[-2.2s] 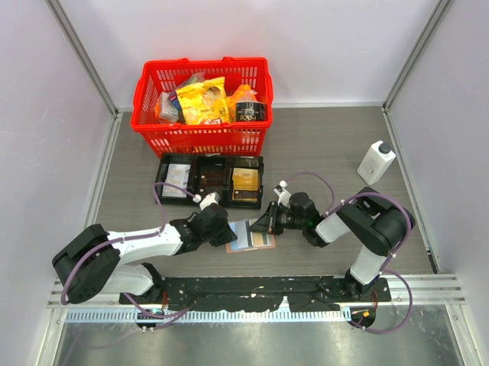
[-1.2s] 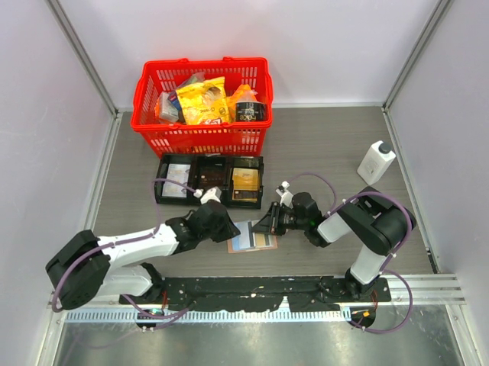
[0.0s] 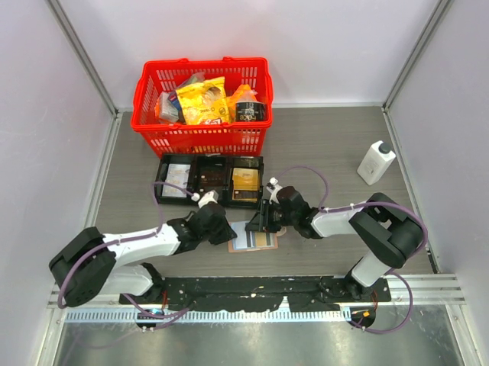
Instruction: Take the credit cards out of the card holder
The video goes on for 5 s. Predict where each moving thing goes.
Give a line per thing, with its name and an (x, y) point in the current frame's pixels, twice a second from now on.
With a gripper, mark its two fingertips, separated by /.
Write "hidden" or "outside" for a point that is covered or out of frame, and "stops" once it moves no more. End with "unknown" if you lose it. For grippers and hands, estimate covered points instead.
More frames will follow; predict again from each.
white credit card: (244, 236) (244, 235) (245, 234) (245, 234) (248, 234) (253, 233) (262, 229) (272, 219) (279, 214) (280, 214) (276, 212)
robot's left gripper: (235, 234)/(235, 234) (233, 236)/(233, 236) (233, 237)/(233, 236) (234, 236)/(234, 236) (233, 236)/(233, 236) (233, 236)/(233, 236) (233, 236)/(233, 236) (224, 220)/(239, 221) (246, 211)/(263, 230) (267, 216)/(278, 237) (278, 221)/(283, 232)
robot's right gripper: (246, 229)/(251, 229) (245, 229)/(250, 229) (242, 228)/(244, 228) (239, 234)/(243, 234) (245, 230)/(248, 231) (250, 230)/(251, 230) (262, 225)/(263, 225) (274, 216)/(274, 216) (280, 213)/(280, 213) stops

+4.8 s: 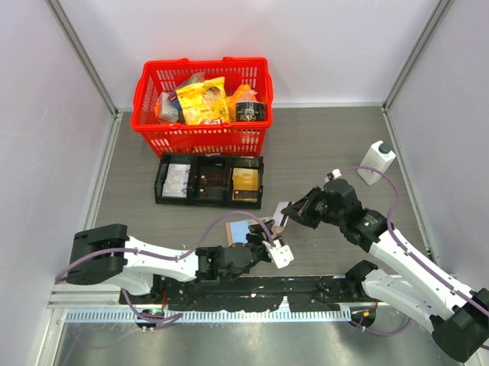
white credit card: (281, 214) (266, 207) (251, 200) (231, 191) (187, 180) (176, 177) (177, 174) (178, 174) hidden (178, 174) (178, 174)
robot's left gripper: (275, 222)/(281, 235) (283, 221)/(285, 225) (277, 220)/(277, 220) (229, 192)/(229, 192) (170, 183)/(170, 183) (176, 179)/(176, 179) (178, 180)/(182, 179) (157, 170)/(171, 167) (209, 218)/(221, 217) (229, 227)/(238, 227) (228, 234)/(235, 234)
robot's right gripper: (283, 212)/(283, 212) (284, 212)/(285, 213) (284, 204)/(293, 212) (290, 192)/(304, 197) (284, 207)/(298, 206) (283, 213)/(297, 210) (282, 216)/(295, 213) (282, 219)/(296, 217) (270, 221)/(283, 219) (265, 226)/(276, 224) (263, 227)/(272, 226)

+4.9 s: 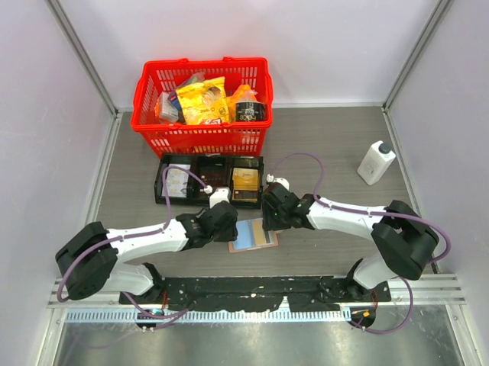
gold credit card: (262, 232) (262, 232) (261, 232) (257, 232) (252, 233) (248, 235) (248, 234) (248, 234) (249, 235) (251, 235) (264, 231)
robot's left gripper: (228, 232)/(236, 232) (227, 236)/(234, 236) (228, 236)/(234, 236) (229, 237)/(234, 237) (229, 237)/(234, 237) (225, 229)/(230, 229) (235, 232)/(239, 232) (236, 236)/(238, 235) stops
robot's right gripper: (264, 227)/(273, 226) (264, 228)/(270, 227) (264, 228)/(268, 228) (259, 228)/(265, 227) (244, 229)/(250, 228) (243, 229)/(252, 228) (250, 228)/(259, 229) (249, 229)/(256, 230) (252, 232)/(255, 232) (258, 231)/(258, 231) (270, 229)/(270, 229)

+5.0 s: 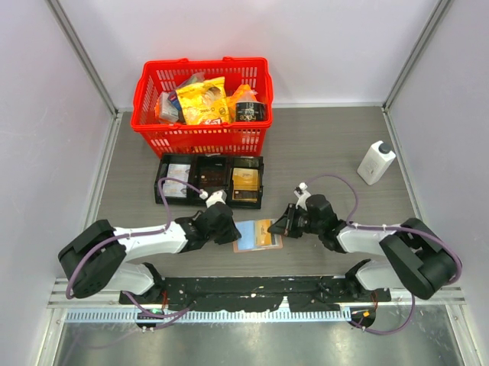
gold credit card: (264, 233) (273, 220) (269, 215) (266, 211) (264, 209) (254, 206) (251, 220) (250, 231) (250, 223) (247, 184) (243, 184)
robot's left gripper: (238, 235)/(240, 235) (233, 230)/(243, 228) (244, 221)/(255, 217) (252, 217)/(260, 213) (254, 215)/(259, 212) (246, 207)/(246, 207) (245, 219)/(245, 219) (244, 230)/(244, 230) (229, 206)/(239, 218) (168, 189)/(194, 192) (160, 189)/(188, 192)
robot's right gripper: (269, 229)/(269, 229) (279, 218)/(279, 218) (280, 215)/(280, 215) (271, 211)/(271, 211) (270, 211)/(270, 211) (268, 211)/(271, 214) (264, 213)/(274, 207) (257, 230)/(260, 225) (257, 222)/(257, 222) (251, 181)/(251, 181) (245, 182)/(245, 182)

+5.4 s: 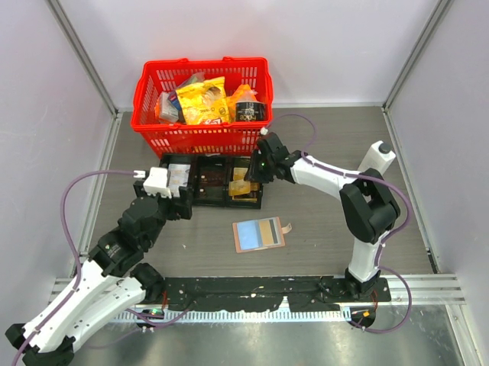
robot's left gripper: (164, 190)/(191, 194) (188, 194)/(212, 199) (217, 219)/(239, 220) (225, 230)/(249, 226) (232, 233)/(250, 232) (234, 238)/(245, 238) (237, 239)/(243, 238) stops
robot's right gripper: (246, 179)/(251, 180) (254, 168)/(266, 169) (263, 208)/(277, 207) (269, 227)/(281, 226) (271, 231)/(280, 230) (270, 232)/(277, 231) (269, 229)/(277, 229) (269, 231)/(278, 230) (266, 231)/(271, 231) (265, 228)/(276, 227) (270, 232)/(282, 231)

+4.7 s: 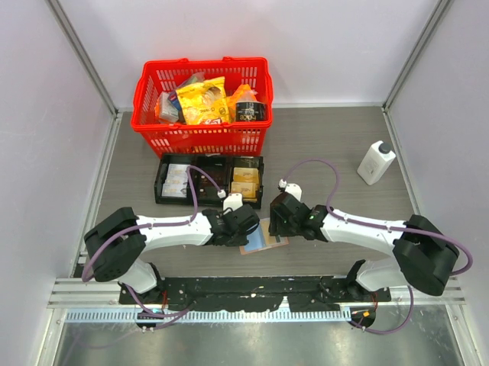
gold credit card: (271, 232) (271, 232) (271, 232) (271, 231) (268, 231) (260, 232) (254, 234) (253, 235) (255, 235) (257, 235) (261, 234)
robot's left gripper: (238, 240)/(243, 240) (238, 240)/(243, 240) (239, 240)/(243, 240) (239, 240)/(243, 240) (238, 240)/(243, 240) (236, 241)/(241, 241) (227, 240)/(234, 237) (235, 236)/(243, 234) (239, 237)/(244, 235) stops
robot's right gripper: (270, 230)/(282, 229) (271, 232)/(282, 231) (269, 228)/(280, 228) (268, 230)/(279, 230) (266, 229)/(275, 228) (253, 227)/(260, 227) (248, 232)/(255, 232) (257, 227)/(263, 228) (258, 231)/(262, 231) (262, 232)/(263, 232) (268, 229)/(268, 229)

